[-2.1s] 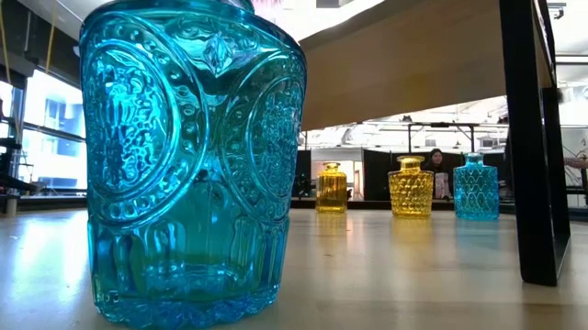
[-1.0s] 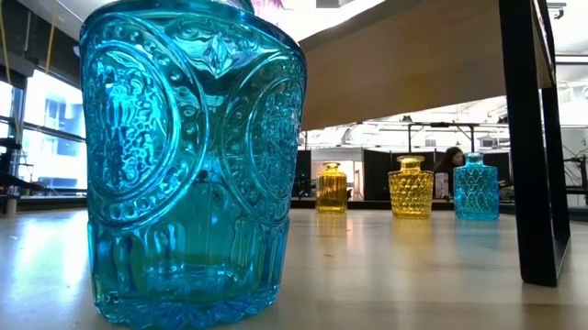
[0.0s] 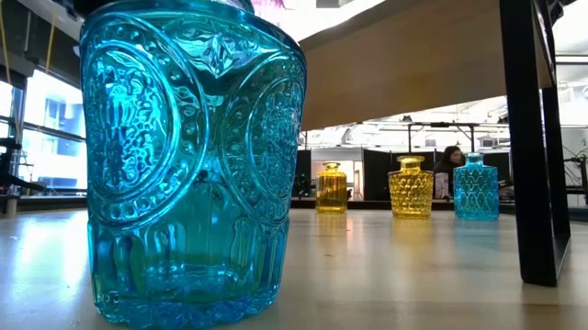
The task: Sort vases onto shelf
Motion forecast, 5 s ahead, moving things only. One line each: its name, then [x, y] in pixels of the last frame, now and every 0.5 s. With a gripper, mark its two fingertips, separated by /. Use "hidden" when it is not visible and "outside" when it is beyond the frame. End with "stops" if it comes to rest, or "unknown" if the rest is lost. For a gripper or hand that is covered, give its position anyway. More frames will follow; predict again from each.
pink ribbed glass vase: [263, 4] [263, 4] [263, 4] [263, 4] [263, 4] [266, 3] [285, 6] [301, 9] [325, 11] [345, 9] [360, 7]

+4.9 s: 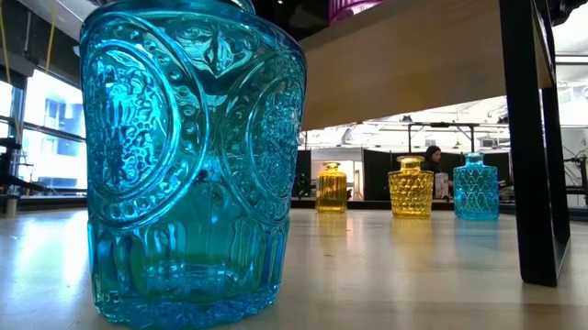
pink ribbed glass vase: [359, 7] [364, 6] [372, 4] [381, 4] [390, 4] [397, 4] [400, 4] hidden hidden hidden hidden

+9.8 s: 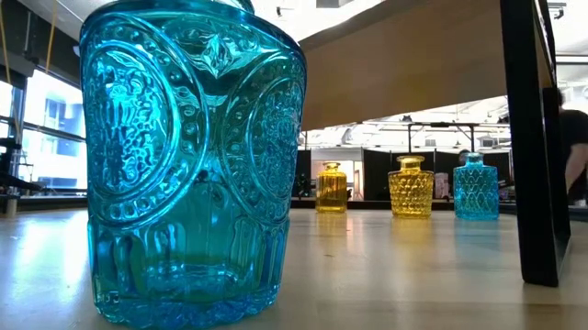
clear glass vase: hidden hidden [582, 70] hidden hidden hidden hidden hidden [323, 11] [343, 21] [347, 37]

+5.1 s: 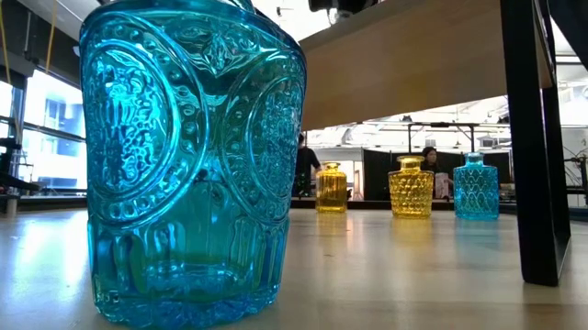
clear glass vase: [347, 40] [347, 46] [347, 47] [347, 48] [347, 45] [347, 44] [345, 43] [342, 42] [340, 38] [336, 34] [345, 47]
left gripper: outside [314, 48]/[325, 44] [316, 49]/[327, 46] [316, 49]/[327, 46] [314, 49]/[325, 46] [313, 49]/[324, 46] [314, 49]/[325, 45] [315, 48]/[326, 44] [313, 48]/[324, 44] [308, 48]/[319, 44] [294, 48]/[305, 44]
right gripper: [332, 16]/[360, 15] [331, 23]/[360, 21] [331, 25]/[360, 23] [331, 26]/[360, 24] [331, 23]/[361, 22] [330, 22]/[361, 20] [327, 22]/[359, 20] [323, 22]/[357, 20] [320, 21]/[356, 18] [314, 21]/[352, 15] [325, 26]/[355, 18]

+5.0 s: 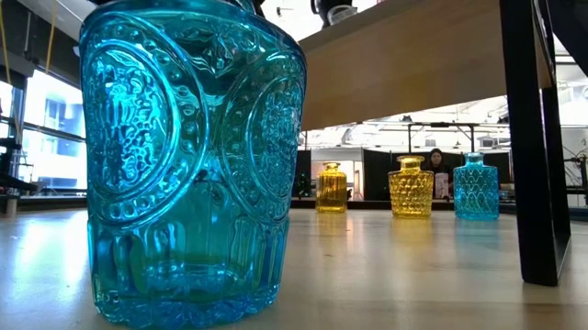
left gripper: [294, 48]/[305, 44] [303, 42]/[311, 37] [318, 31]/[322, 16] [319, 34]/[328, 21] [324, 30]/[333, 11] [325, 29]/[333, 11] [322, 31]/[334, 11] [345, 27]/[356, 13] [340, 29]/[351, 16] [333, 32]/[346, 19] [331, 33]/[344, 20]

